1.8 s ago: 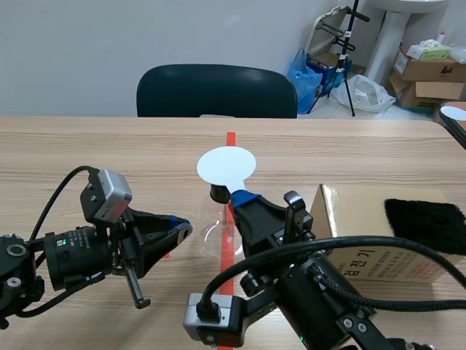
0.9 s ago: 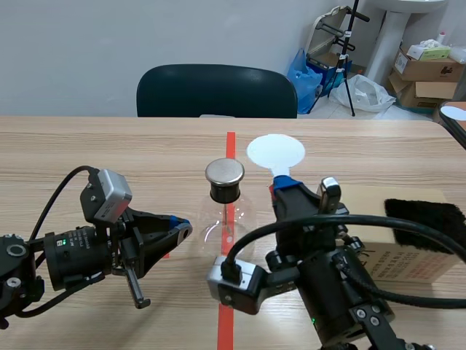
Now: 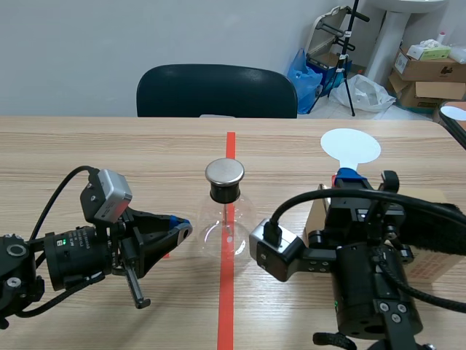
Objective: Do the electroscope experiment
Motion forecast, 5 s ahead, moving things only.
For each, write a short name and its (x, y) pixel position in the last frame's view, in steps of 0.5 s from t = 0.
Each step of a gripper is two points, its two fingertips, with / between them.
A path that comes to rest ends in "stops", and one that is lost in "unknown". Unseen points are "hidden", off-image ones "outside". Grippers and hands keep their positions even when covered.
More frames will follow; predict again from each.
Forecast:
white plastic paddle with red tape: (349, 154) (281, 160) (246, 168) (225, 175) (225, 175) (234, 171) (295, 157) (347, 154) (310, 155) (265, 165) (232, 173)
robot's right gripper: (342, 182)/(343, 181) (284, 189)/(284, 188) (239, 206)/(239, 205) (236, 208)/(236, 207) (236, 208)/(236, 207) (239, 206)/(239, 205) (296, 186)/(296, 185) (340, 182)/(340, 181) (307, 184)/(307, 183) (249, 201)/(249, 200) (240, 206)/(240, 205)

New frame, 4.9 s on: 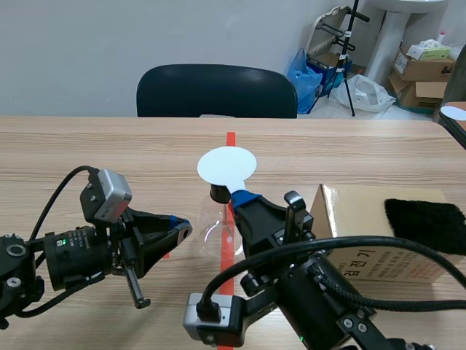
white plastic paddle with red tape: (229, 174) (244, 169) (259, 165) (280, 160) (323, 155) (335, 154) stops
robot's right gripper: (240, 206)/(240, 205) (240, 206)/(240, 205) (240, 206)/(240, 205) (290, 188)/(290, 187) (325, 183)/(325, 182) (330, 182)/(331, 181) stops

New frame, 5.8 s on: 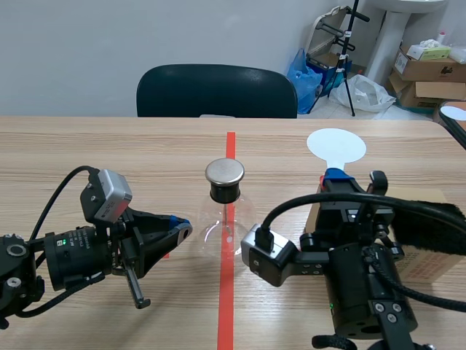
white plastic paddle with red tape: (336, 154) (336, 154) (335, 153) (347, 165) (368, 184) (375, 199) (371, 212) (367, 225) (367, 230) stops
robot's left gripper: (191, 229)/(191, 229) (191, 229)/(191, 229) (191, 229)/(191, 229) (191, 229)/(191, 229) (171, 250)/(171, 250) (108, 279)/(108, 279) (106, 309)/(106, 321) (96, 228)/outside stops
robot's right gripper: (330, 182)/(331, 181) (330, 182)/(331, 181) (330, 182)/(331, 181) (347, 200)/(348, 199) (367, 221)/(368, 220) (374, 244)/(375, 243) (362, 268)/(363, 267) (371, 248)/(372, 247) (372, 262)/(372, 261) (365, 268)/(372, 255) (359, 285)/(389, 234)

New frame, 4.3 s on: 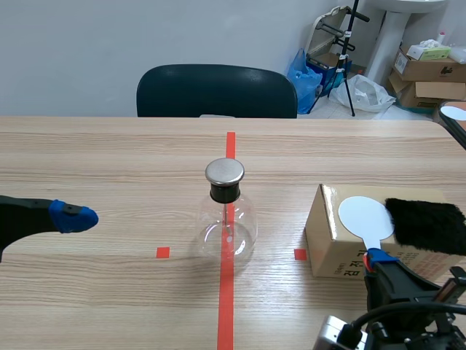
robot's right gripper: (371, 262)/(372, 261) (356, 283)/(383, 237) (359, 285)/(389, 234) (358, 285)/(388, 234) (358, 285)/(388, 234) (358, 285)/(388, 234) (358, 285)/(388, 234) (358, 285)/(388, 234) (358, 285)/(388, 234) (360, 285)/(389, 234) (364, 285)/(394, 234)

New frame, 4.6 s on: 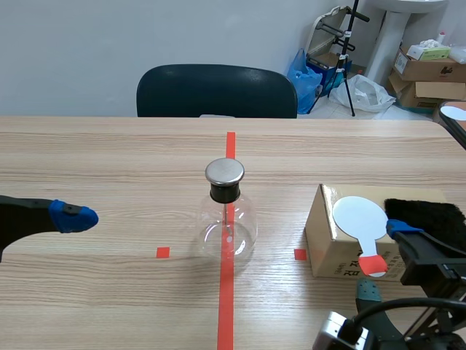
robot's left gripper: (96, 228)/outside (96, 228)/outside (96, 228)/outside (78, 199)/(113, 285) (75, 159)/(136, 222) (66, 160)/(132, 219) (64, 155)/(131, 214) stops
robot's right gripper: (362, 285)/(392, 234) (366, 285)/(396, 234) (394, 289)/(452, 231) (365, 234)/outside (321, 212)/(413, 150) (322, 190)/(411, 131) stops

